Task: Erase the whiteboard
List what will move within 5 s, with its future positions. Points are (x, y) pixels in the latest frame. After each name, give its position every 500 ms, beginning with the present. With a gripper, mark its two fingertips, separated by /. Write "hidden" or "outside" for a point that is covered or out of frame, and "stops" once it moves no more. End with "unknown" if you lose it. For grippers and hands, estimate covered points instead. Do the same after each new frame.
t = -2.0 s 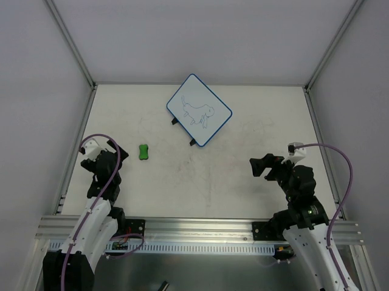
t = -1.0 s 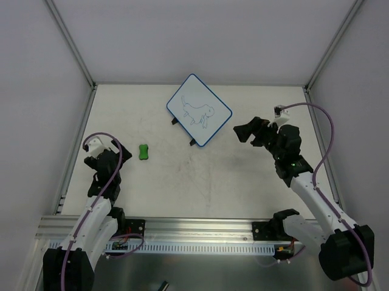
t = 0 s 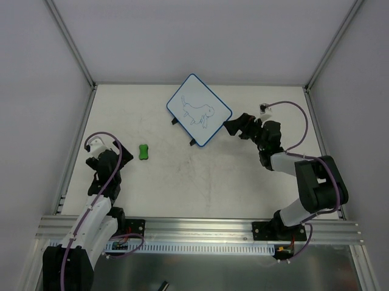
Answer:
left gripper: (87, 147)/(115, 142) (88, 145)/(116, 141) (90, 144)/(117, 140) (92, 140)/(120, 138) (98, 133)/(127, 133) (123, 133)/(145, 132) (132, 131)/(149, 130) (137, 130)/(149, 129) (139, 140)/(148, 140) (139, 145)/(148, 145) (140, 144)/(149, 144)
right gripper: (229, 132)/(241, 137) (222, 114)/(231, 124) (221, 114)/(230, 122) (222, 114)/(227, 119) (222, 114)/(225, 117) stops

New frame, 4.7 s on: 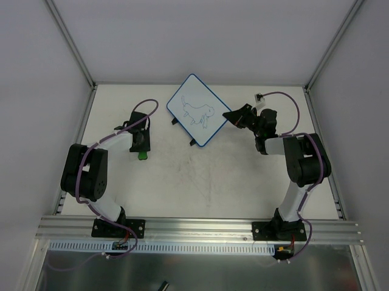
green bone-shaped eraser: (143, 152) (145, 148) (154, 128) (171, 90) (185, 93) (183, 93) (184, 92) (189, 92) (197, 94) (199, 97) (186, 100)
left gripper: (139, 145)/(148, 145) (141, 143)/(150, 143) (150, 125)/(157, 124) (166, 89)/(172, 87) (180, 93)/(186, 91) (179, 92)/(185, 91) (180, 92)/(185, 90) (185, 92)/(191, 90) (193, 93)/(199, 93) (195, 96)/(200, 96) (182, 100)/(187, 98)

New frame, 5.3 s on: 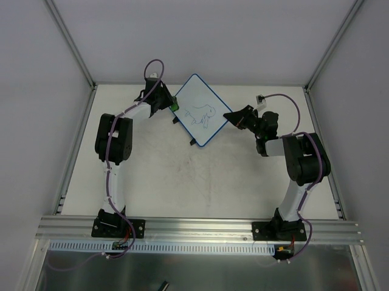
green bone-shaped eraser: (174, 104) (176, 102) (189, 100) (203, 98) (214, 105) (217, 106) (207, 104) (192, 105) (183, 106) (184, 107) (195, 110)
left gripper: (170, 104)/(175, 101) (172, 102)/(177, 99) (185, 99)/(191, 98) (199, 96)/(204, 97) (210, 103)/(216, 105) (213, 104)/(219, 106) (203, 103)/(209, 104) (188, 105)/(193, 103) (179, 107)/(184, 104) (181, 108)/(186, 105) (191, 110)/(197, 109)

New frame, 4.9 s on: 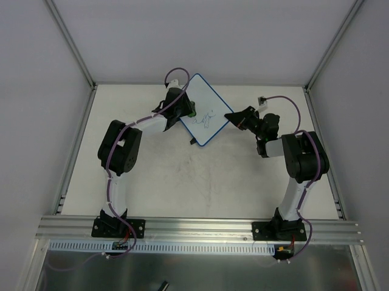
green bone-shaped eraser: (191, 109) (206, 113) (211, 117) (204, 114) (196, 113) (189, 116) (185, 119) (187, 121) (191, 121) (204, 120) (214, 125)
left gripper: (188, 110)/(193, 108) (202, 112)/(208, 113) (208, 115)/(214, 116) (200, 114)/(206, 113) (193, 113)/(198, 110) (185, 117)/(190, 114) (182, 120)/(187, 117) (184, 122)/(190, 119) (188, 122)/(195, 119) (201, 120)/(206, 119) (211, 124)/(216, 124)

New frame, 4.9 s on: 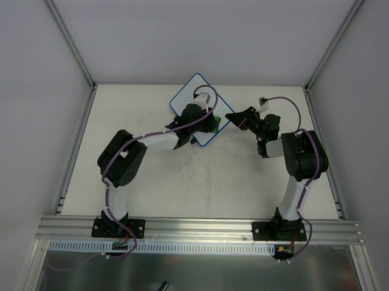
green bone-shaped eraser: (215, 124) (212, 127) (204, 128) (194, 129) (175, 135) (152, 144) (150, 148) stops
left gripper: (211, 123)/(217, 124) (208, 126)/(214, 126) (200, 127)/(206, 127) (191, 128)/(196, 127) (171, 135)/(178, 133) (148, 144)/(156, 142) (145, 147)/(156, 145) (143, 149)/(158, 146) (141, 149)/(159, 146) (137, 138)/(155, 135) (126, 129)/(147, 126)
right gripper: (226, 115)/(228, 118) (225, 115)/(227, 118) (224, 115)/(227, 118) (224, 115)/(226, 118) (224, 116)/(226, 119) (224, 116)/(227, 119) (224, 117)/(226, 120) (223, 117)/(226, 120) (220, 117)/(229, 124) (220, 117)/(232, 126) (227, 121)/(239, 134)

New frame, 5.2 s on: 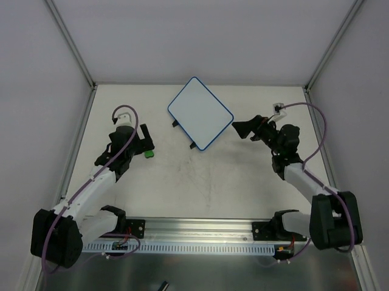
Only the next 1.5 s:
left gripper: (120, 128)/(143, 125) (114, 144)/(138, 140) (112, 150)/(136, 146) (112, 150)/(136, 146)
right gripper: (232, 124)/(243, 138) (247, 161)/(258, 166) (252, 173)/(262, 176) (253, 174)/(263, 176)

